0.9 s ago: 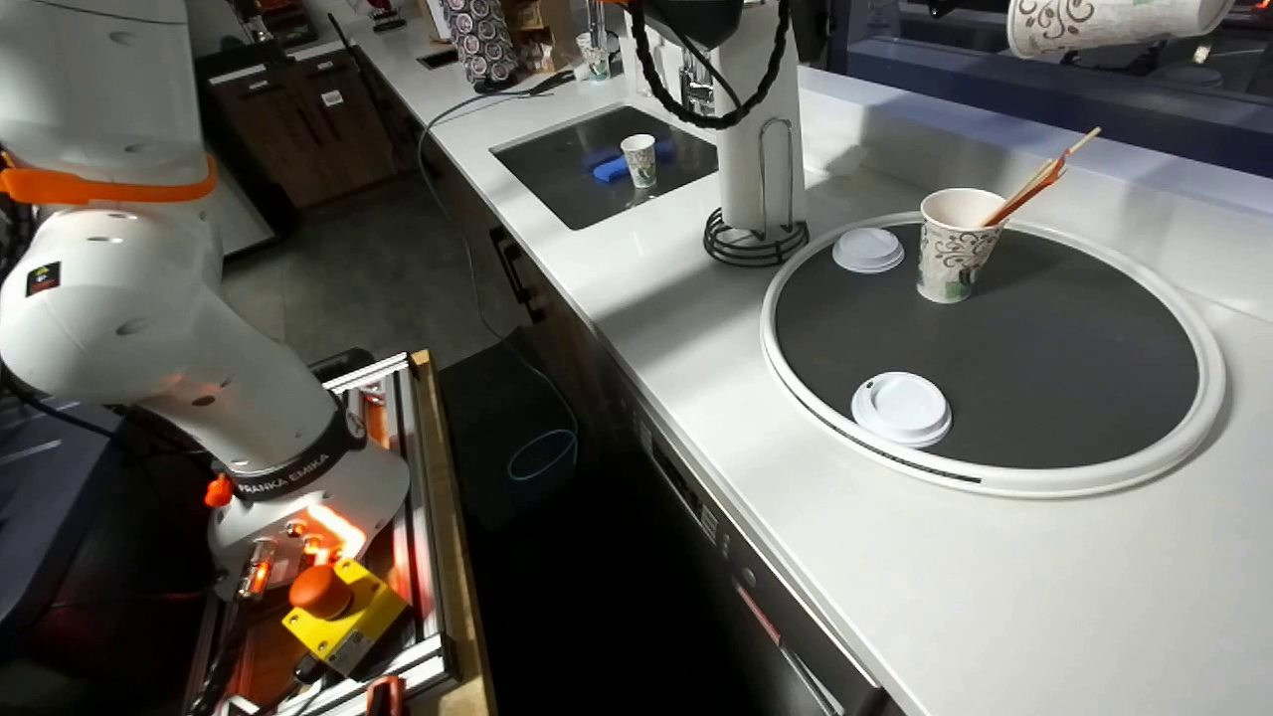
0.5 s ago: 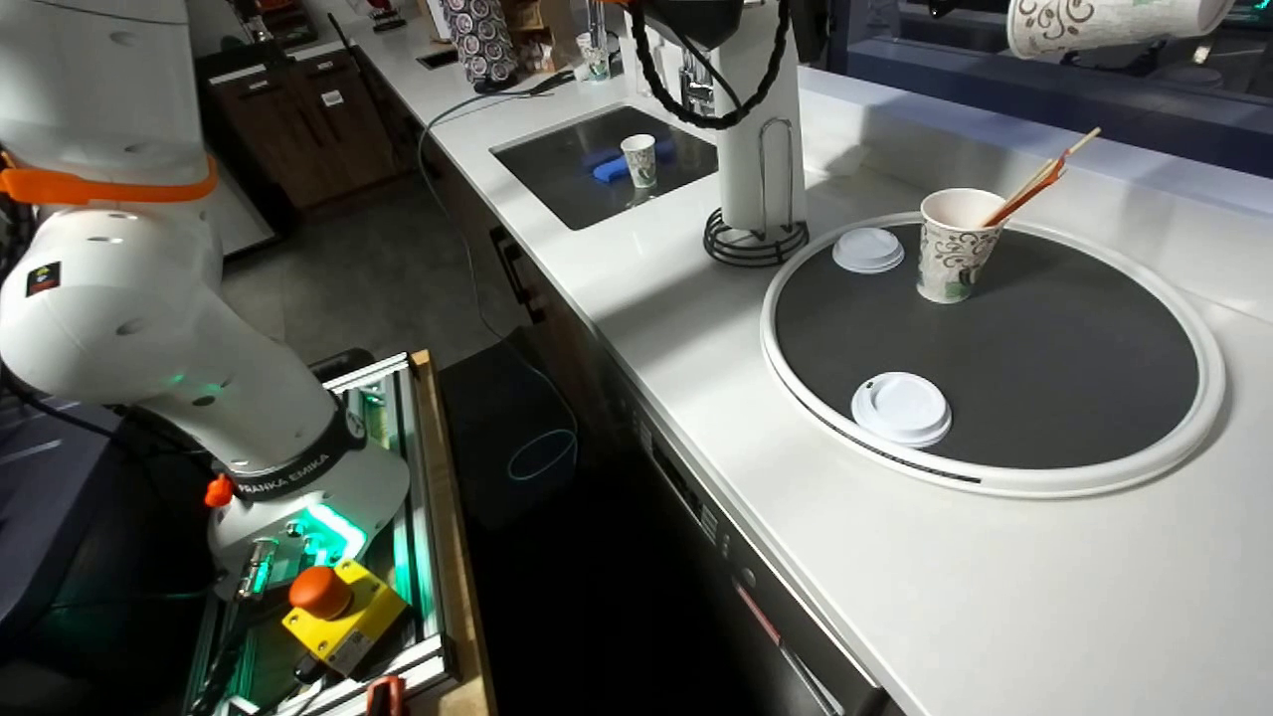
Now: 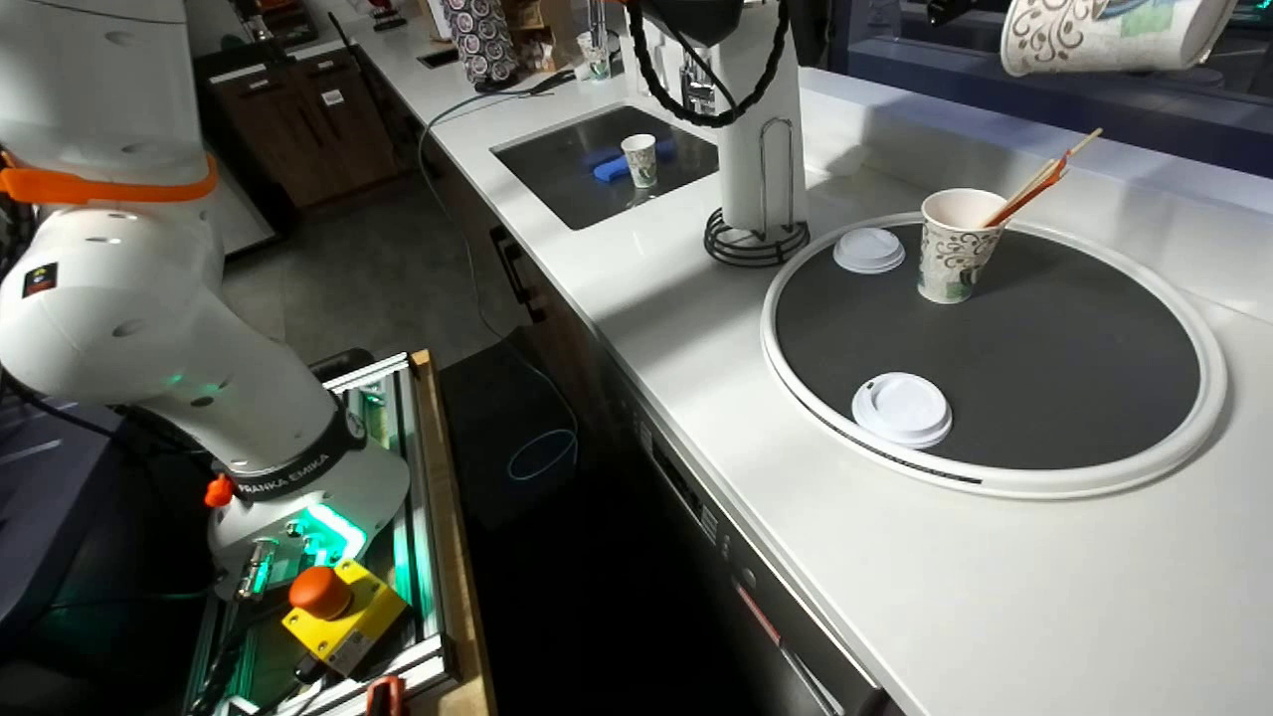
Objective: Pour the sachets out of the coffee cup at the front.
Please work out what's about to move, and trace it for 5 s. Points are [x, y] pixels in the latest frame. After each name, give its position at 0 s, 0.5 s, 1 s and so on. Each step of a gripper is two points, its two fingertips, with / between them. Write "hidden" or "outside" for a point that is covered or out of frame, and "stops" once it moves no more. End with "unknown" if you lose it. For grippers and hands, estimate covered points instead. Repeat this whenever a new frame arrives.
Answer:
large patterned paper coffee cup: [1110, 22] [1108, 41] [1111, 56] [1125, 54] [1111, 33] [1116, 6] hidden hidden hidden hidden hidden

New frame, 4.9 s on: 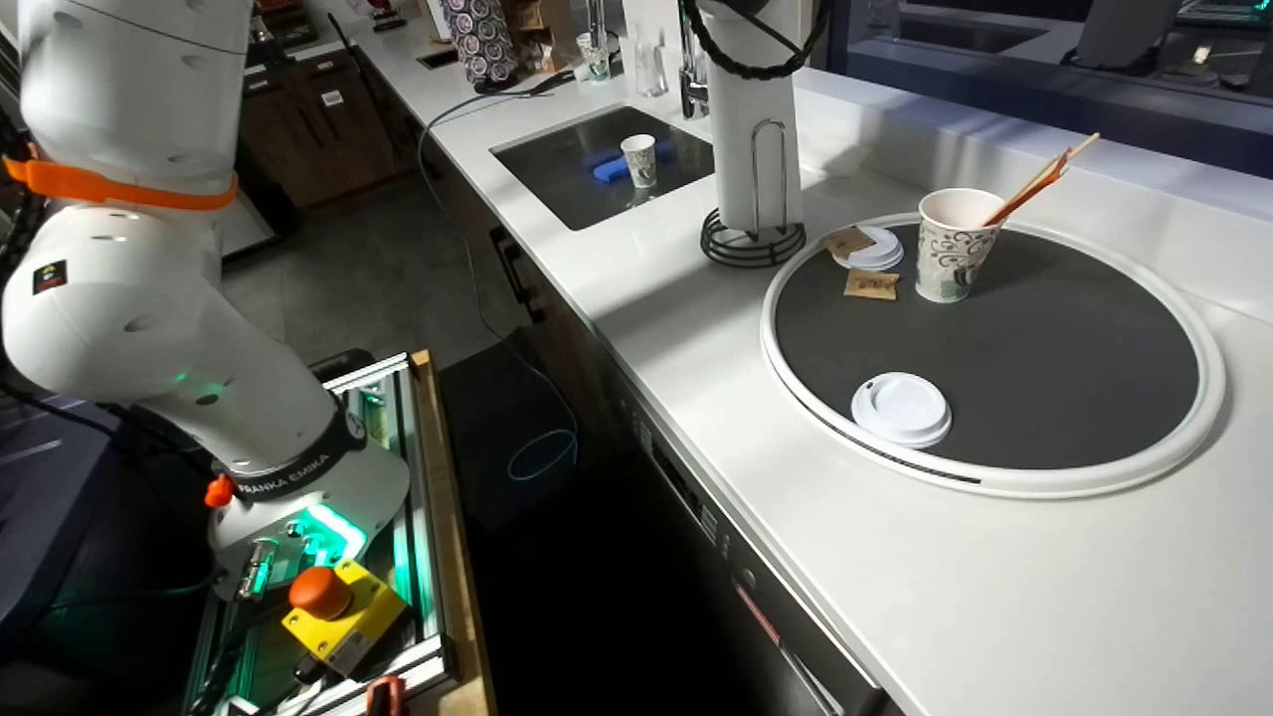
large patterned paper coffee cup: hidden hidden hidden [1141, 144] [1107, 163] [1073, 182] [1027, 214] [963, 266] [950, 276] stops
gripper: outside outside [1109, 35]/[1109, 38] [1103, 87]/[1103, 88] [1106, 169]/[1107, 168] [1101, 168]/[1102, 166] [996, 178]/[998, 177] [931, 230]/[934, 228] [958, 218]/[960, 217] [946, 231]/[948, 229] [923, 267]/[926, 265]

